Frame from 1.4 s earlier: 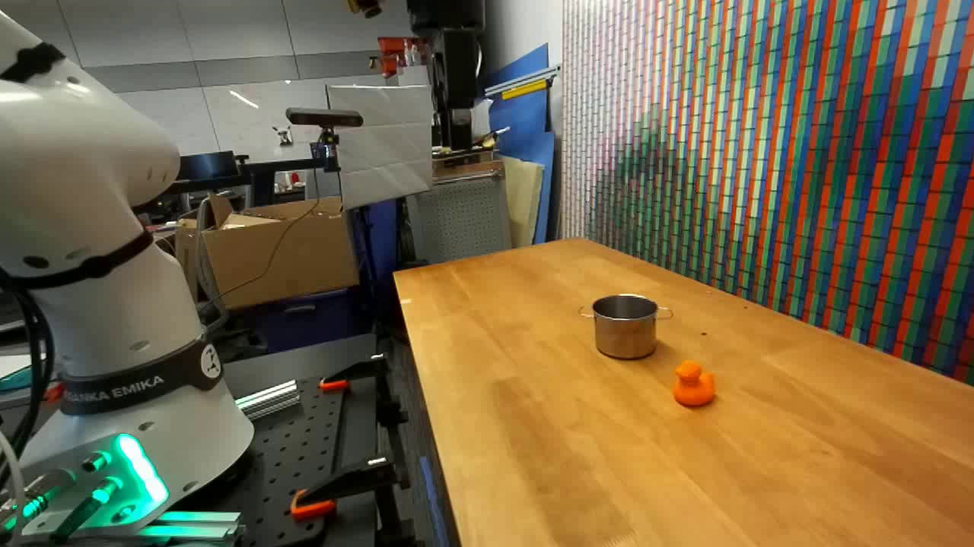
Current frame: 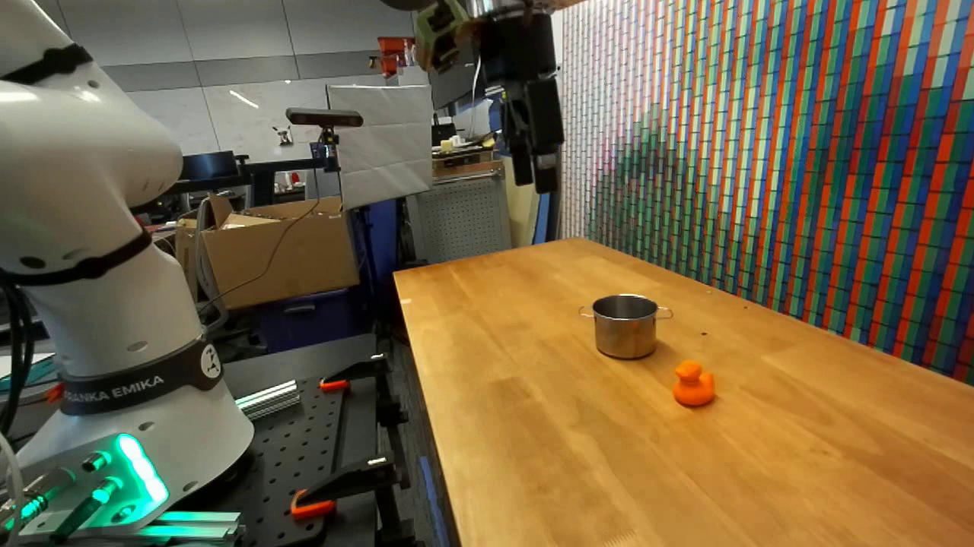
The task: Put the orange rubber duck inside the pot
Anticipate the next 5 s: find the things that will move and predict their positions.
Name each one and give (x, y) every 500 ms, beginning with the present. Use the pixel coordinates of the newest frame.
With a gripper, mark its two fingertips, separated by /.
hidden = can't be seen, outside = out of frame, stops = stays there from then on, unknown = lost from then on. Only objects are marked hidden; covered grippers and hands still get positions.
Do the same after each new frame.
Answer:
orange rubber duck: (694, 384) (694, 384) (694, 384) (693, 384) (688, 383) (674, 358) (649, 313) (622, 282) (615, 308) (620, 332) (621, 333)
gripper: (546, 190)/(524, 185) (625, 274)/(594, 259) (658, 332)/(623, 309) (723, 385)/(678, 356) (710, 408)/(688, 391) (694, 397)/(674, 383) (660, 309)/(644, 299) (619, 277)/(606, 269) (633, 297)/(619, 288) (645, 306)/(616, 285) (700, 261)/(658, 249)

